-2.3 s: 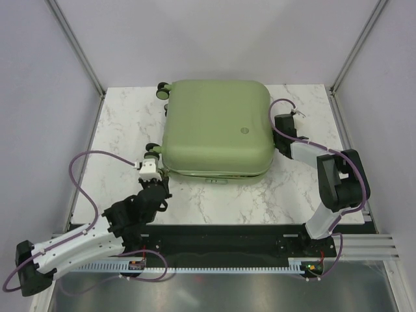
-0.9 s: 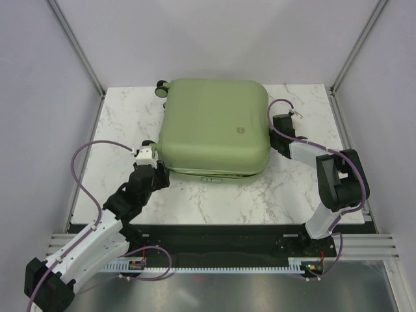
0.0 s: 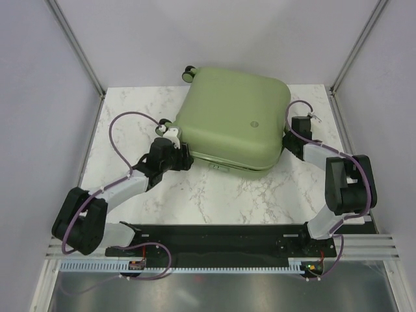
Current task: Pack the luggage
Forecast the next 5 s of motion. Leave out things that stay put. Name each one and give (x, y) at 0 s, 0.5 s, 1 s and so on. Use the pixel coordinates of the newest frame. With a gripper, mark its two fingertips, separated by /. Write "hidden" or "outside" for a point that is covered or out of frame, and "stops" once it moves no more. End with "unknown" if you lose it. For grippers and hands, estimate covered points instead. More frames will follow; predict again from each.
green hard-shell suitcase: (229, 122) (247, 119) (248, 119) (248, 119) (249, 119) (250, 121) (252, 124) (254, 125) (253, 127) (250, 129) (249, 129)
robot's left gripper: (181, 158)/(192, 159) (192, 145)/(204, 150) (180, 141)/(193, 146) (188, 140)/(195, 144) (192, 141)/(192, 141) (194, 146)/(194, 146) (195, 147)/(195, 147) (199, 150)/(199, 150) (199, 163)/(199, 163) (201, 167)/(201, 167) (203, 168)/(203, 168)
robot's right gripper: (285, 141)/(287, 142) (300, 145)/(302, 146) (300, 145)/(302, 146) (300, 145)/(302, 146) (301, 145)/(303, 146) (303, 144)/(304, 146) (305, 151)/(306, 152) (306, 150)/(307, 152) (305, 147)/(307, 149) (304, 145)/(305, 147) (302, 139)/(316, 146)

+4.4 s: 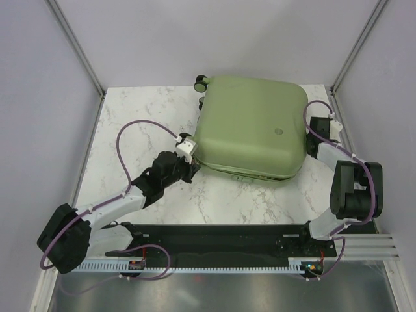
robot's left gripper: (201, 167)/(201, 167) (203, 168)/(203, 168) (199, 166)/(199, 166) (196, 165)/(196, 165) (196, 165)/(196, 165) (195, 173)/(195, 173) (195, 166)/(195, 166) (190, 160)/(192, 160) (180, 157)/(187, 159) stops
robot's right gripper: (304, 146)/(306, 147) (302, 139)/(314, 146) (300, 142)/(314, 149) (296, 139)/(313, 150) (297, 136)/(311, 148) (294, 138)/(308, 150) (295, 140)/(310, 152) (294, 145)/(309, 157) (291, 149)/(306, 160) stops

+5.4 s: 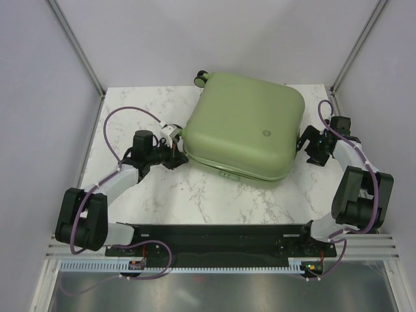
green hard-shell suitcase: (242, 128) (239, 130) (239, 131) (237, 127) (232, 120) (225, 116) (219, 114) (216, 118) (214, 123) (217, 125) (212, 125)
robot's left gripper: (187, 159)/(187, 159) (186, 167)/(186, 167) (190, 170)/(190, 170) (186, 162)/(186, 162) (179, 151)/(179, 151) (177, 151)/(177, 151) (173, 150)/(173, 150) (170, 157)/(170, 157) (170, 166)/(170, 166) (179, 173)/(179, 173) (218, 177)/(218, 177)
robot's right gripper: (291, 149)/(306, 160) (290, 148)/(305, 159) (293, 146)/(308, 157) (291, 140)/(307, 151) (279, 136)/(293, 146) (272, 127)/(285, 136) (266, 125)/(268, 125) (270, 127)/(270, 127) (271, 129)/(271, 129) (274, 129)/(274, 129) (270, 132)/(270, 132)

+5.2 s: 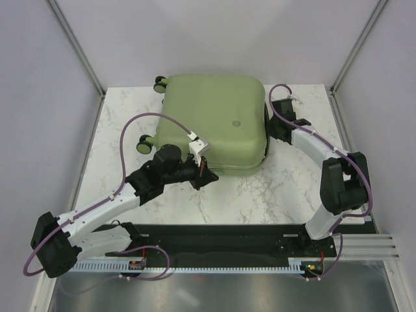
green hard-shell suitcase: (211, 125) (211, 125) (211, 125) (223, 125) (258, 126) (261, 126) stops
robot's left gripper: (218, 177)/(218, 177) (171, 168)/(184, 173) (160, 167)/(174, 168) (173, 165)/(185, 169) (194, 160)/(202, 166) (200, 151)/(208, 159) (204, 144)/(210, 151) (206, 145)/(210, 150) (207, 146)/(210, 149) (211, 153)/(211, 153) (203, 147)/(207, 150)
robot's right gripper: (270, 132)/(270, 132) (270, 132)/(270, 132) (269, 132)/(269, 132) (283, 139)/(283, 139) (317, 151)/(317, 151) stops

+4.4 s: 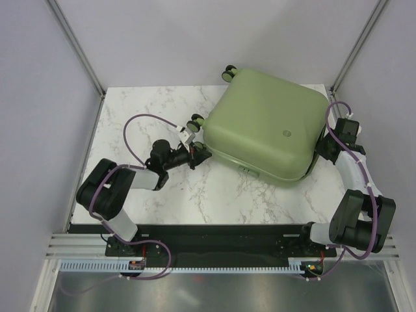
green hard-shell suitcase: (263, 125) (263, 125) (263, 125) (264, 125) (264, 127) (264, 129) (263, 133) (265, 137) (263, 137) (260, 136) (259, 134)
robot's left gripper: (211, 153)/(211, 153) (203, 148)/(206, 151) (204, 144)/(210, 150) (208, 149)/(208, 149) (209, 151)/(209, 151) (210, 161)/(210, 161) (214, 171)/(214, 171) (221, 185)/(221, 185) (226, 191)/(226, 191) (262, 211)/(262, 211) (226, 168)/(234, 179)
robot's right gripper: (319, 151)/(319, 151) (319, 151)/(319, 151) (318, 151)/(318, 151) (318, 151)/(318, 151) (319, 150)/(319, 150) (321, 150)/(321, 150) (323, 149)/(323, 149) (323, 146)/(323, 146) (325, 145)/(325, 145) (320, 146)/(320, 146) (319, 144)/(319, 144)

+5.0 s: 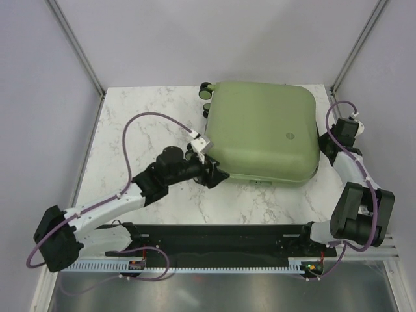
green hard-shell suitcase: (259, 134) (260, 129) (261, 126) (265, 120) (266, 116) (268, 115) (274, 118) (279, 120) stops
robot's left gripper: (220, 163)/(230, 174) (194, 130)/(207, 142) (198, 127)/(207, 139) (207, 135)/(213, 147) (219, 133)/(223, 145) (225, 144)/(228, 154) (228, 146)/(230, 153) (233, 146)/(235, 152) (232, 146)/(235, 150) (231, 145)/(234, 148) (229, 141)/(232, 144)
robot's right gripper: (319, 144)/(319, 144) (319, 138)/(319, 138) (319, 129)/(319, 129) (318, 119)/(318, 119) (318, 113)/(318, 113) (318, 109)/(331, 117) (334, 117)/(351, 130) (345, 124)/(362, 138) (344, 103)/(365, 117) (242, 140)/(265, 142) (229, 170)/(250, 173)

